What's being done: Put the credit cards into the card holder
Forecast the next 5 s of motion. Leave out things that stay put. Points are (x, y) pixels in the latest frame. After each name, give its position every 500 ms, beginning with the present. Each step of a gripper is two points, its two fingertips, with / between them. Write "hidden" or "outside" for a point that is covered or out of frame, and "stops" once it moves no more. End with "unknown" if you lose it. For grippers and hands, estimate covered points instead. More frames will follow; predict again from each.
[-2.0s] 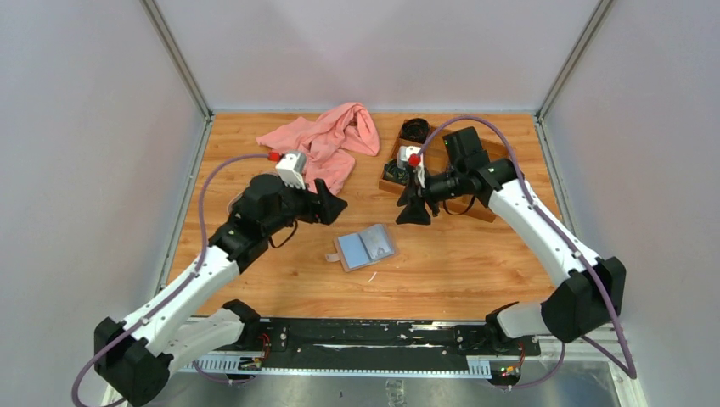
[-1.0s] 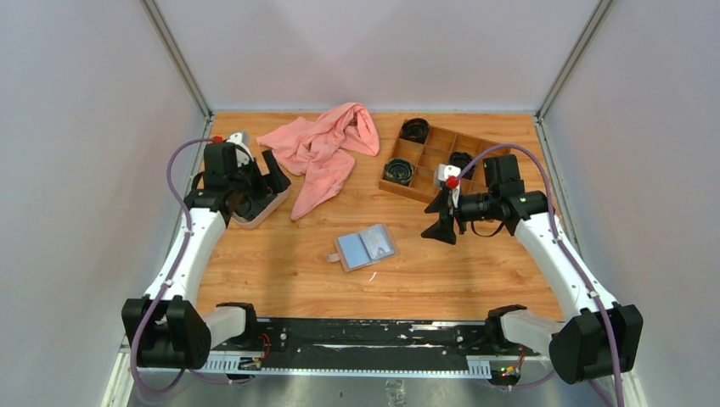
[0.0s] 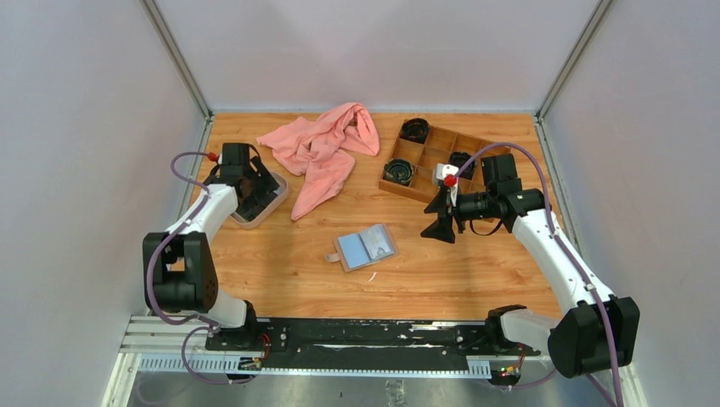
beige oval tray: (259, 200) (259, 200) (260, 200) (263, 198) (270, 195) (278, 191) (286, 188) stops
robot's left gripper: (254, 203)/(274, 187) (258, 203)/(277, 187) (260, 193)/(272, 182) (262, 189)/(274, 176) (275, 184)/(280, 179) (283, 177)/(288, 172) (293, 177)/(296, 171) (299, 170)/(301, 166) (307, 177)/(309, 171) stops

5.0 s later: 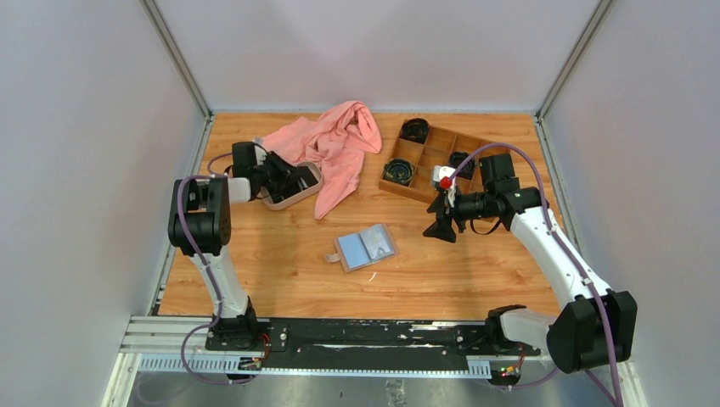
black credit card: (286, 186) (286, 186) (286, 186) (285, 185) (284, 183) (283, 182) (280, 179) (277, 175) (309, 190) (347, 225) (370, 238)
robot's left gripper: (303, 176)/(305, 172) (303, 176)/(305, 173) (302, 174)/(303, 172) (299, 176)/(300, 175) (296, 178)/(296, 178) (292, 180)/(292, 179) (288, 182)/(288, 182) (278, 172)/(278, 172) (309, 188)/(309, 188) (355, 234)/(355, 234) (367, 234)/(367, 234)
robot's right gripper: (424, 233)/(427, 211) (424, 233)/(427, 211) (424, 233)/(427, 211) (424, 233)/(427, 211) (424, 233)/(427, 211) (424, 233)/(427, 212) (424, 233)/(427, 212) (424, 233)/(427, 212) (419, 245)/(419, 224) (417, 253)/(413, 228) (410, 258)/(404, 237)

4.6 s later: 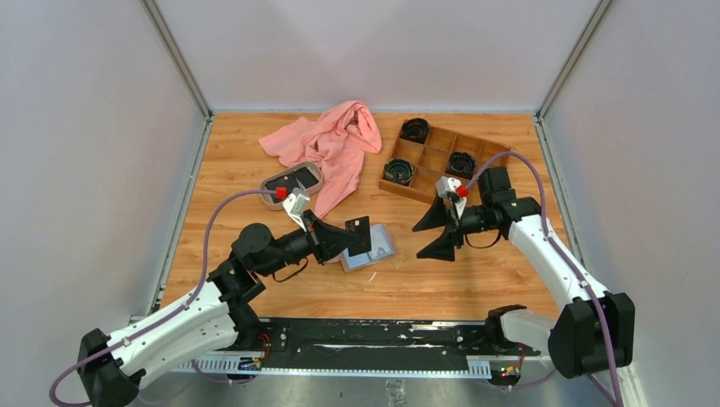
black credit card: (358, 235) (374, 239) (384, 240) (388, 238) (384, 247) (384, 255) (384, 260) (379, 263) (365, 270) (362, 267) (356, 269)
robot's left gripper: (358, 234)/(358, 234) (374, 237)/(374, 237) (386, 238)/(386, 238) (375, 234)/(384, 244) (340, 223)/(358, 242) (355, 236)/(370, 259) (374, 246)/(380, 257) (378, 255)/(378, 255) (358, 269)/(358, 269) (357, 266)/(357, 266) (347, 271)/(347, 271)
robot's right gripper: (417, 254)/(412, 230) (405, 259)/(399, 240) (392, 256)/(389, 249) (390, 255)/(390, 255) (390, 261)/(390, 261) (392, 269)/(392, 269) (392, 272)/(392, 272) (398, 281)/(390, 263) (415, 263)/(411, 238) (416, 259)/(413, 236) (413, 257)/(412, 237)

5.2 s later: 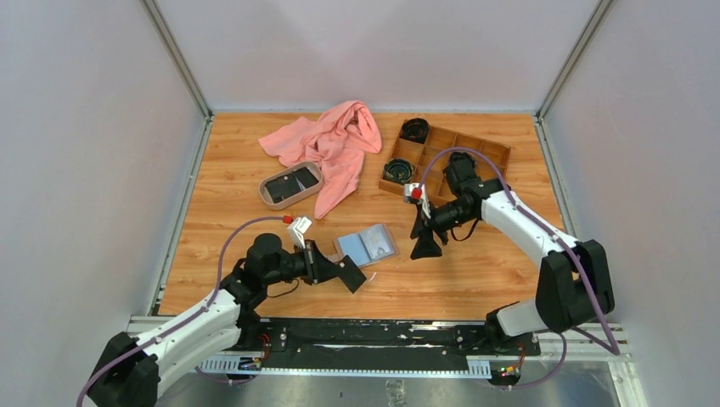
black credit card: (351, 273) (354, 252) stops
robot's left gripper: (344, 270)/(344, 270) (346, 249)/(346, 249) stops
robot's right gripper: (411, 256)/(411, 238) (404, 246)/(407, 234) (392, 241)/(398, 233) (388, 240)/(395, 235) (387, 242)/(393, 236) stops

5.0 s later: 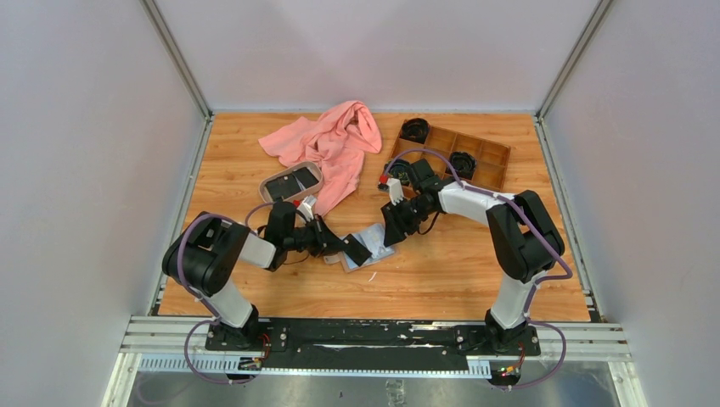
black credit card: (357, 250) (357, 247) (360, 246) (362, 247) (365, 247) (369, 246) (373, 245) (374, 245) (374, 245) hidden hidden
robot's left gripper: (348, 246)/(348, 246) (348, 244)/(348, 244) (352, 244)/(352, 244) (355, 246)/(355, 246) (358, 245)/(358, 245) (361, 243)/(361, 243) (364, 243)/(365, 242) stops
robot's right gripper: (384, 244)/(391, 239) (385, 244)/(391, 239) (384, 245)/(390, 240) (384, 245)/(389, 240) (384, 245)/(389, 240) (384, 245)/(389, 241) (383, 241)/(391, 231) (385, 235)/(388, 224) (365, 248)/(365, 244) (355, 249)/(355, 246) (351, 255)/(350, 252)

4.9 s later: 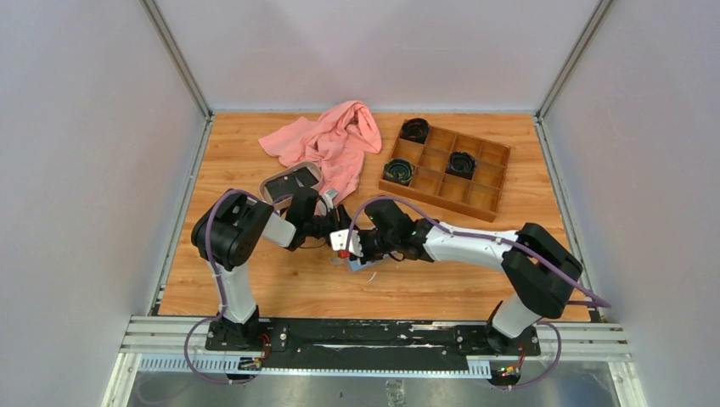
robot's left gripper: (363, 244)/(368, 238) (363, 244)/(368, 238) (363, 244)/(368, 238) (363, 243)/(369, 237) (356, 244)/(364, 237) (344, 239)/(353, 235) (315, 209)/(334, 214) (281, 204)/(311, 214) (279, 191)/(312, 196) (285, 191)/(315, 187) (293, 181)/(319, 169)
robot's right gripper: (350, 255)/(350, 252) (359, 252)/(358, 250) (365, 243)/(365, 241) (368, 251)/(366, 245) (390, 261)/(385, 246) (407, 256)/(404, 239) (426, 245)/(426, 221) (435, 234)/(440, 207) stops

